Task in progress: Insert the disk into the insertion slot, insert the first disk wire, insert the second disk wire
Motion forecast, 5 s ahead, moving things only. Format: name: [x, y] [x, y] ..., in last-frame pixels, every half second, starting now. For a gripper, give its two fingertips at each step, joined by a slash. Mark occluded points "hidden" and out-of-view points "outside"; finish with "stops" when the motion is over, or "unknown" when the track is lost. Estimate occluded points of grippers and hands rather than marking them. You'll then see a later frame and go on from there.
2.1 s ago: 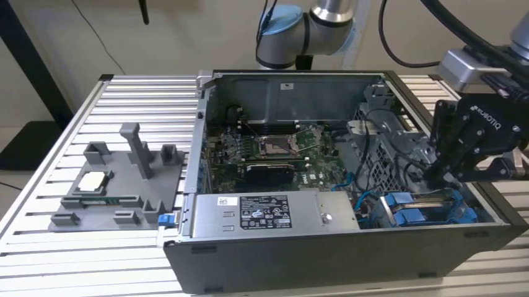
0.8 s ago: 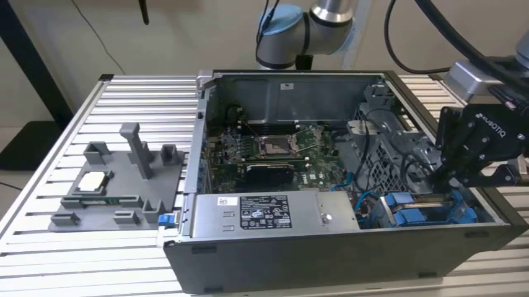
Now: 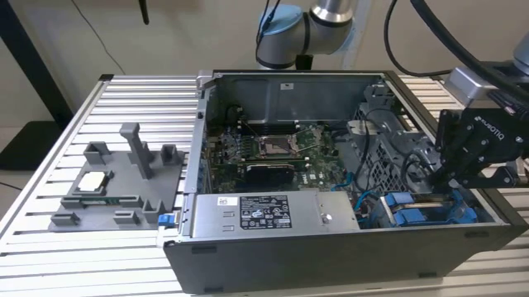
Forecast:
gripper: [437, 185]/[441, 191] [436, 185]/[440, 191] [434, 185]/[437, 190] [435, 186]/[438, 191] [434, 187]/[438, 192] [433, 188]/[437, 193] [432, 190]/[436, 195] [431, 189]/[436, 196] [437, 179]/[444, 188] [441, 173]/[448, 182] [444, 169]/[451, 178]

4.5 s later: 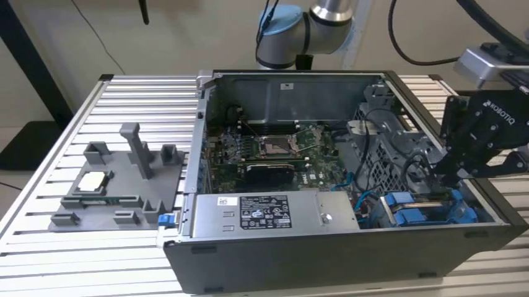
gripper: [441, 173]/[448, 182] [444, 169]/[451, 178] [444, 168]/[452, 178] [450, 168]/[458, 177] [454, 166]/[461, 175] [453, 160]/[460, 169] [458, 160]/[465, 170] [463, 166]/[470, 176] stops

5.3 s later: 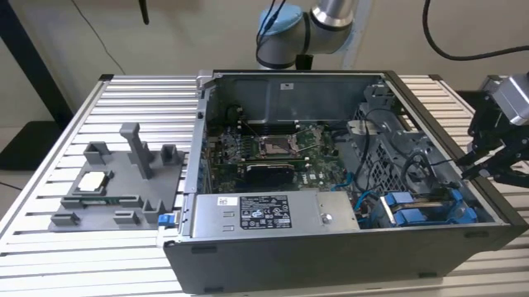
thin black disk cable: [428, 163] [428, 163] [428, 163] [428, 163] [427, 162] [427, 161] [426, 159] [425, 158] [424, 157] [422, 156] [419, 154]
gripper: [464, 164]/[470, 175] [468, 166]/[474, 177] [472, 168]/[478, 179] [470, 168]/[475, 179] [466, 161]/[471, 172] [465, 160]/[469, 171] [466, 163]/[468, 167] [466, 163]/[468, 167] [465, 163]/[467, 167] [463, 163]/[464, 167] [459, 161]/[460, 166]

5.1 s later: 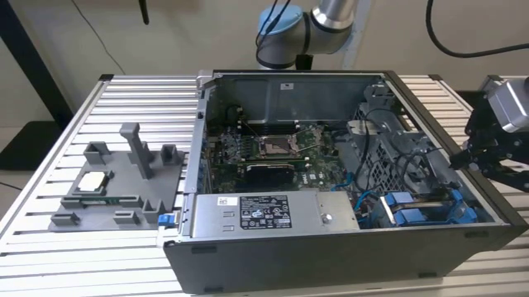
thin black disk cable: [418, 153] [413, 152] [408, 151] [403, 149] [403, 153] [402, 157] [402, 161] stops
gripper: [458, 161]/[459, 165] [452, 159]/[453, 163] [446, 157]/[447, 162] [438, 156]/[440, 160] [433, 162]/[434, 166] [430, 172]/[432, 176] [431, 181]/[433, 185] [434, 188]/[436, 192] stops

